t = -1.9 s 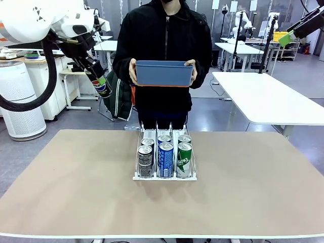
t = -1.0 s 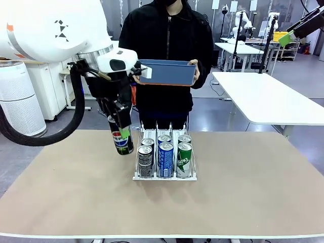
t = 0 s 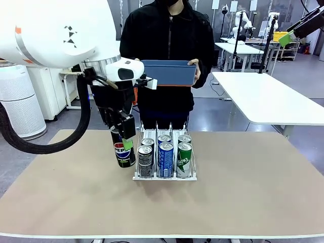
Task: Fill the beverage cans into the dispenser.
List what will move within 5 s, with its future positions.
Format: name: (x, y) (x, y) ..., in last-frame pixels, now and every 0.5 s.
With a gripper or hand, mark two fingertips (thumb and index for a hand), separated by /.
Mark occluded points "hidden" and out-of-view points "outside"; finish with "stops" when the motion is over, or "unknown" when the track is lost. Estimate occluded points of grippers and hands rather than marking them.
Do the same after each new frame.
black Pepsi can: (123, 147) (129, 155) (135, 159) (136, 159) (137, 160) (139, 159) (140, 157) (142, 155) (142, 152) (143, 154) (145, 159)
black soda can: (145, 161) (145, 161) (145, 161) (145, 161) (145, 161) (145, 161) (146, 160) (147, 158) (147, 154) (148, 152) (148, 152)
black soda can: (148, 153) (148, 153) (148, 153) (148, 153) (148, 153) (148, 153) (148, 152) (148, 150) (148, 147) (148, 146) hidden
robot's left gripper: (128, 147)/(119, 139) (136, 160)/(126, 150) (140, 159)/(131, 149) (140, 161)/(131, 151) (141, 162)/(132, 153) (143, 163)/(135, 153) (144, 158)/(136, 149) (146, 158)/(138, 148) (146, 153)/(138, 144) (147, 157)/(139, 148) (148, 162)/(141, 153)

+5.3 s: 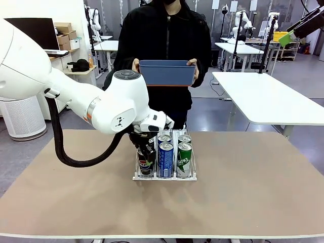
hand on the left: (139, 62)/(140, 80) (140, 62)/(141, 80) outside outside outside outside outside outside (145, 64)/(141, 80) stops
hand on the right: (187, 63)/(195, 78) (188, 63)/(195, 78) (188, 63)/(195, 78) (188, 64)/(195, 78) (188, 64)/(195, 78) (188, 64)/(195, 78) (184, 65)/(188, 75) (178, 66)/(179, 72) (173, 66)/(170, 68) (170, 62)/(168, 64) (167, 57)/(167, 60)
robot's left gripper: (149, 163)/(142, 154) (150, 165)/(142, 154) (151, 159)/(139, 145) (150, 149)/(135, 133) (150, 150)/(135, 134) (150, 149)/(136, 134) (132, 121)/(120, 106) (99, 52)/(89, 41) (104, 33)/(91, 23) stops

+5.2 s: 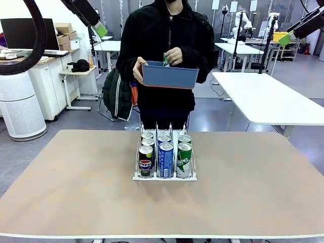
green and white cider can: (168, 65) (176, 61) (190, 48) (205, 35) (217, 48) (220, 59) (224, 63) (227, 66) (229, 66) stops
blue plastic bin: (170, 75) (168, 77) (166, 75) (165, 73) (154, 75) (146, 76) (152, 76) (155, 76) stops
hand on the left: (148, 65)/(143, 82) (146, 67)/(141, 84) (144, 65)/(139, 82) (143, 64)/(138, 81) (133, 65)/(126, 79) (127, 66)/(119, 79) (131, 65)/(124, 79) (135, 65)/(127, 79) stops
hand on the right: (166, 55)/(167, 59) (173, 57)/(173, 62) (185, 45)/(189, 50) (197, 33)/(206, 38) (209, 42)/(219, 53) (214, 51)/(222, 65) (217, 54)/(226, 69) (220, 57)/(229, 72) (222, 58)/(231, 73) (223, 58)/(233, 73) (224, 59)/(234, 73)
robot's right gripper: (288, 34)/(281, 43) (288, 34)/(281, 43) (288, 34)/(281, 43) (288, 34)/(281, 43) (288, 34)/(281, 43) (288, 34)/(281, 43) (288, 34)/(281, 43) (288, 34)/(281, 43) (283, 36)/(275, 44) (270, 39)/(262, 46) (251, 48)/(244, 55)

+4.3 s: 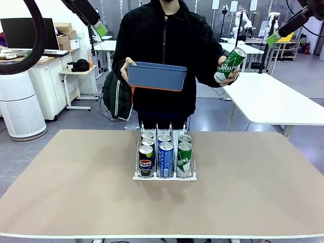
robot's right gripper: (275, 37)/(267, 44) (258, 44)/(250, 51) (246, 51)/(239, 59) (242, 56)/(236, 64) (241, 61)/(235, 68) (238, 60)/(232, 67) (233, 64)/(230, 68) stops

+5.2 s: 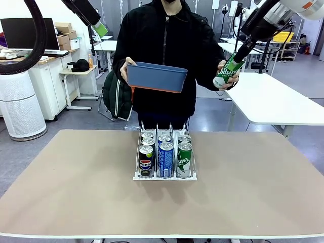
green and white cider can: (228, 70) (228, 71) (229, 72) (234, 79) (243, 93) (253, 107) (254, 119) (241, 131) (222, 145) (205, 152) (196, 155)
blue plastic bin: (156, 77) (156, 77) (154, 77) (153, 76) (157, 76) (161, 75) (163, 74) stops
hand on the left: (136, 65)/(128, 80) (135, 65)/(127, 80) (133, 65)/(125, 79) (132, 65)/(125, 80) (136, 64)/(129, 80) (139, 64)/(133, 81) (141, 64)/(135, 81) stops
hand on the right: (222, 62)/(232, 76) (219, 59)/(240, 77) (213, 55)/(249, 80) (208, 56)/(239, 81) (199, 60)/(221, 81) (190, 63)/(203, 81) (185, 65)/(192, 81) stops
robot's right gripper: (233, 65)/(229, 69) (233, 66)/(229, 70) (233, 66)/(229, 70) (240, 69)/(237, 73) (258, 83)/(252, 89) (262, 111)/(256, 118) (260, 110)/(254, 118) (243, 119)/(239, 130) (228, 142)/(223, 154) (207, 145)/(201, 156) (204, 146)/(198, 158)

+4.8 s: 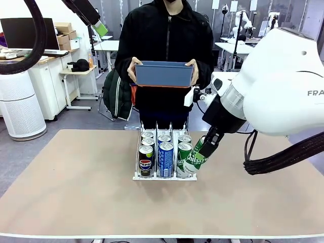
green and white cider can: (198, 154) (194, 156) (193, 156) (192, 156) (191, 156) (188, 155) (187, 157) (186, 158) stops
green and white cider can: (184, 160) (184, 160) (184, 159) (184, 158) (183, 156) (182, 152) stops
green and white cider can: (184, 150) (184, 150) (183, 150) (183, 149) (182, 147) (183, 144) stops
robot's right gripper: (203, 147)/(197, 158) (201, 148)/(195, 159) (197, 149)/(190, 160) (196, 153)/(189, 163) (197, 149)/(190, 159) (191, 148)/(185, 158) (189, 149)/(183, 159) (190, 150)/(182, 162) (192, 146)/(182, 161) (194, 136)/(183, 149) (196, 129)/(184, 142)

